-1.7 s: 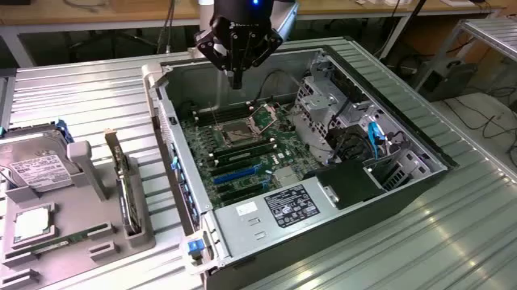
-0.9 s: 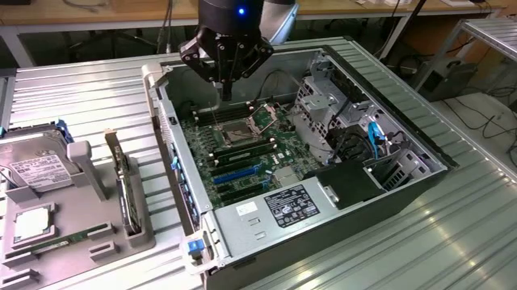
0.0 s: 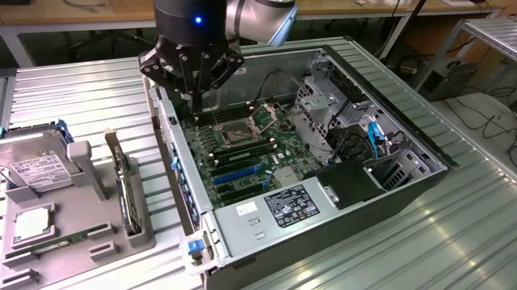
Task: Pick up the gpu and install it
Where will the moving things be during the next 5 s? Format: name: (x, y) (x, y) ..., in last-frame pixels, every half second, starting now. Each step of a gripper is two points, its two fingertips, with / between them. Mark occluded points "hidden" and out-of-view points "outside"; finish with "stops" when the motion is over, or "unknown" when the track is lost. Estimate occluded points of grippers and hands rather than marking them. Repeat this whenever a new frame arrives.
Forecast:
black two-finger gripper: (195, 114)/(200, 113) (181, 120)/(186, 119) (165, 127)/(171, 126) (149, 135)/(155, 134) (132, 142)/(138, 141) (115, 150)/(122, 148) (112, 151)/(120, 149) (108, 152)/(119, 150) (105, 153)/(117, 151) (101, 155)/(115, 151) (95, 156)/(120, 151)

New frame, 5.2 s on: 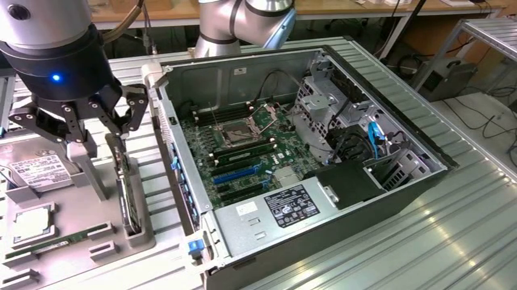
black two-finger gripper: (93, 157)/(122, 151) (95, 161)/(123, 155) (97, 164)/(125, 159) (99, 171)/(126, 165) (100, 177)/(127, 171) (102, 182)/(128, 176) (104, 186)/(130, 179) (105, 189)/(131, 183) (107, 192)/(132, 187) (108, 195)/(133, 189) (109, 198)/(134, 192)

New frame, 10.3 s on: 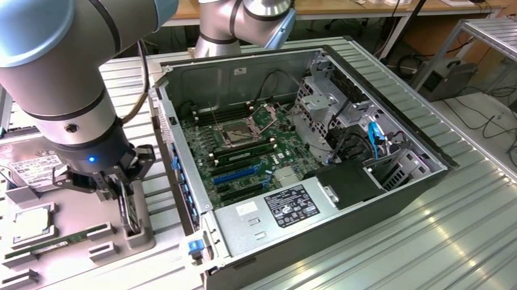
graphics card: (125, 189) (122, 185) (118, 179) (114, 170) (109, 160) (111, 146) (118, 132) (133, 118) (155, 106) (176, 104) (198, 102)
black two-finger gripper: (117, 199)/(129, 196) (114, 194)/(126, 191) (110, 187)/(123, 184) (105, 177)/(119, 174) (100, 165)/(115, 162) (101, 150)/(117, 147) (107, 135)/(124, 131) (122, 118)/(139, 115) (145, 102)/(162, 100) (165, 98)/(182, 95) (187, 94)/(204, 92)

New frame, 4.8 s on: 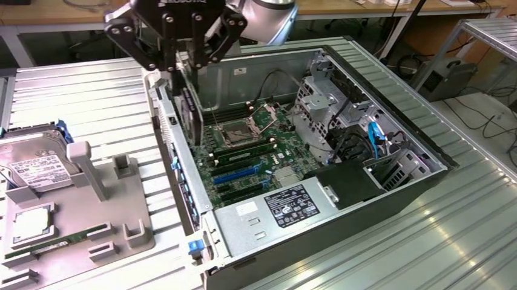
graphics card: (188, 102) (212, 102) (232, 102) (247, 103) (258, 104) (261, 103) (264, 103) stops
black two-finger gripper: (177, 95)/(194, 93) (201, 94)/(217, 91) (224, 95)/(238, 91) (240, 97)/(252, 93) (251, 98)/(262, 94) (254, 99)/(264, 95) (257, 99)/(267, 95) (260, 100)/(269, 95) (263, 100)/(271, 95) stops

